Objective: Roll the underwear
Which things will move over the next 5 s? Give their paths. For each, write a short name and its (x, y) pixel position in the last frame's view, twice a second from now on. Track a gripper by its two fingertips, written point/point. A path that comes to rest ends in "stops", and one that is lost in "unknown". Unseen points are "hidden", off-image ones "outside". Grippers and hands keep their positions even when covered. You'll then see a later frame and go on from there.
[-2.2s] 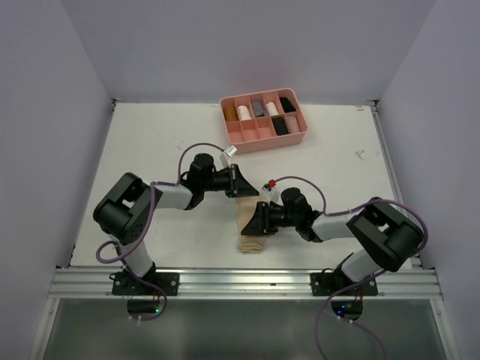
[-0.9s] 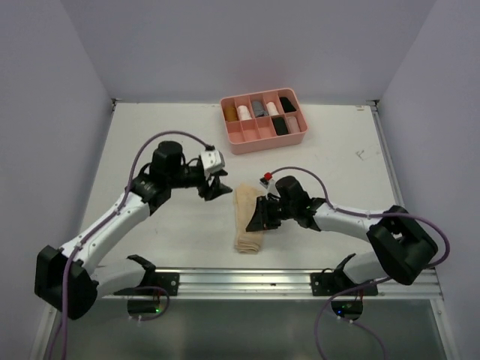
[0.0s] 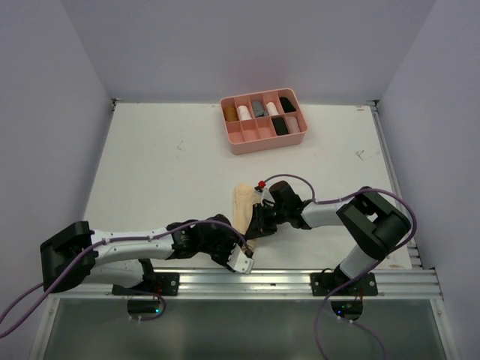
beige underwear: (247, 218) (247, 218) (247, 220) (246, 222) (244, 221) (242, 219) (240, 219) (236, 220) stops
robot's left gripper: (242, 240)/(236, 256) (243, 248)/(242, 250) (237, 254)/(237, 254) (237, 247)/(237, 247) (237, 242)/(237, 242) (237, 242)/(237, 242) (237, 242)/(237, 242) (227, 196)/(227, 201) (204, 205)/(204, 215) (218, 235)/(213, 247) (227, 237)/(221, 247)
robot's right gripper: (245, 237)/(246, 237) (245, 237)/(248, 237) (260, 215)/(268, 212) (270, 235)/(278, 229) (248, 254)/(258, 234) (237, 253)/(244, 233) (240, 248)/(241, 245) (229, 251)/(229, 250) (227, 248)/(228, 247) stops

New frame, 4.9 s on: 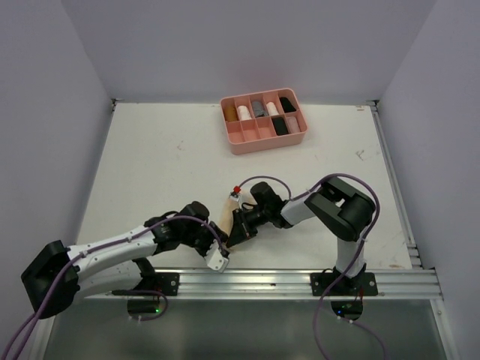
beige underwear: (233, 220) (235, 217) (239, 213) (237, 217) (232, 225) (229, 227) (229, 228) (224, 232) (216, 232) (217, 228) (218, 225)
robot's left gripper: (227, 236)/(220, 248) (227, 240)/(227, 240) (231, 241)/(230, 241) (233, 238)/(233, 238) (229, 244)/(229, 244) (223, 249)/(223, 249) (223, 249)/(223, 249) (221, 225)/(220, 229) (194, 173)/(195, 184) (189, 211)/(188, 225) (210, 232)/(205, 246)
robot's right gripper: (227, 245)/(228, 245) (230, 236)/(236, 236) (265, 178)/(286, 175) (271, 169)/(294, 158) (247, 234)/(254, 218) (229, 261)/(231, 241) (226, 257)/(227, 246) (222, 256)/(223, 253) (218, 255)/(218, 253) (216, 245)/(217, 245) (216, 242)/(217, 242)

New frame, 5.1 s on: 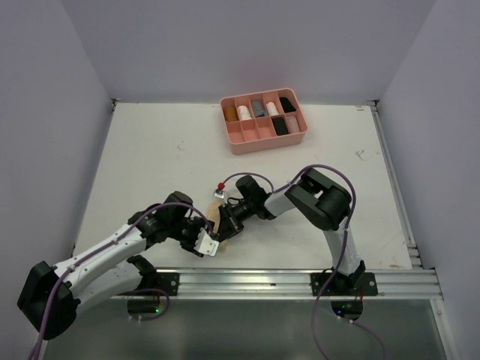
beige underwear: (218, 225) (220, 221) (223, 220) (226, 218) (224, 220) (218, 225) (215, 229) hidden hidden (206, 229) (207, 228)
robot's left gripper: (213, 231)/(208, 246) (216, 235)/(213, 244) (216, 238)/(215, 241) (219, 236)/(219, 236) (221, 232)/(221, 232) (217, 239)/(217, 239) (215, 241)/(215, 241) (214, 240)/(215, 241) (213, 238)/(214, 240) (197, 163)/(198, 181) (172, 136)/(185, 162)
robot's right gripper: (216, 242)/(217, 242) (217, 240)/(218, 240) (217, 240)/(218, 240) (225, 205)/(231, 205) (257, 177)/(271, 171) (242, 222)/(253, 205) (217, 254)/(220, 235) (216, 253)/(219, 235) (216, 245)/(217, 242) (213, 245)/(213, 243) (210, 238)/(211, 237)

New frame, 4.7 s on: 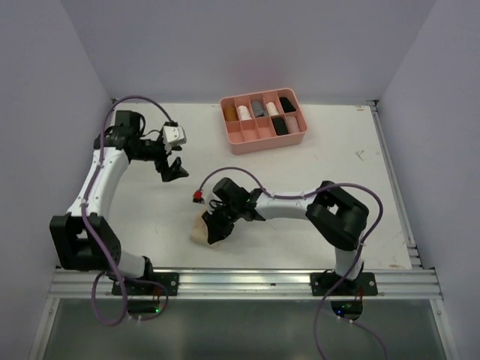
beige underwear: (206, 229) (207, 227) (208, 227) (208, 226) (211, 222) (214, 220) (212, 223) (211, 225) hidden hidden (204, 220)
robot's left gripper: (183, 150)/(189, 174) (179, 167)/(183, 193) (199, 220)/(193, 241) (208, 227)/(202, 242) (210, 231)/(207, 236) (212, 229)/(209, 234) (215, 223)/(213, 226) (216, 225)/(215, 227) (216, 226)/(215, 227) (215, 227)/(214, 228) (209, 195)/(208, 199)
robot's right gripper: (210, 241)/(211, 240) (211, 236)/(211, 236) (212, 235)/(213, 235) (213, 234)/(213, 234) (213, 231)/(216, 232) (231, 200)/(242, 200) (255, 177)/(264, 170) (225, 232)/(231, 215) (216, 242)/(219, 224) (215, 236)/(216, 226) (212, 229)/(214, 223)

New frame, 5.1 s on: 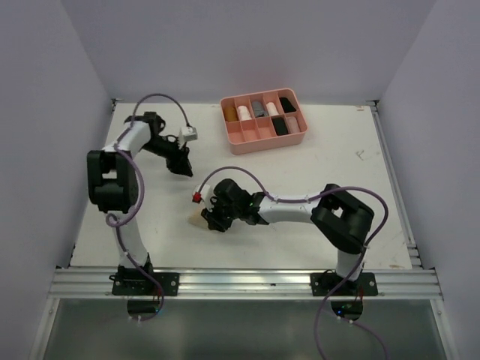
robot's left gripper: (194, 170)/(195, 175) (177, 189)/(177, 205) (199, 215)/(192, 231) (201, 214)/(196, 225) (206, 213)/(202, 220) (208, 212)/(204, 219) (208, 212)/(206, 219) (208, 212)/(206, 218) stops
robot's right gripper: (210, 228)/(212, 223) (204, 227)/(206, 224) (205, 225)/(207, 223) (205, 225)/(207, 223) (218, 218)/(227, 211) (239, 206)/(244, 199) (217, 241)/(220, 227) (211, 234)/(215, 216) (213, 226)/(218, 209) (213, 221)/(218, 209) (214, 219)/(216, 211)

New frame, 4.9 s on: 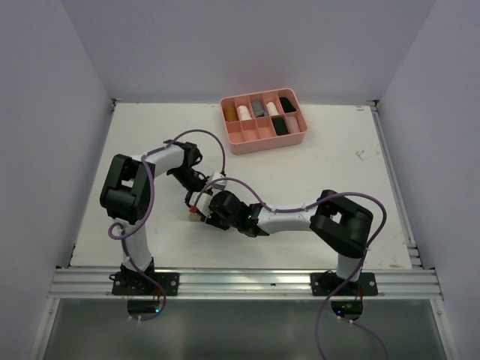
beige underwear: (204, 217) (203, 217) (203, 217) (202, 215) (202, 215) (202, 215) (202, 215) (202, 215) (202, 214) (231, 176) (266, 133)
robot's left gripper: (208, 209)/(206, 215) (205, 208)/(204, 214) (201, 206)/(200, 214) (200, 209)/(199, 211) (200, 209)/(199, 211) (199, 209)/(199, 210) (199, 209)/(199, 210) (199, 208)/(199, 210) (200, 207)/(199, 210) (190, 159)/(194, 178) (174, 113)/(189, 131)
robot's right gripper: (214, 219)/(216, 211) (213, 219)/(216, 212) (212, 221)/(215, 213) (216, 230)/(221, 215) (209, 225)/(219, 206) (205, 223)/(216, 206) (202, 219)/(209, 206) (203, 219)/(210, 207) (209, 217)/(211, 215) (226, 225)/(229, 221) (262, 165)/(266, 162)

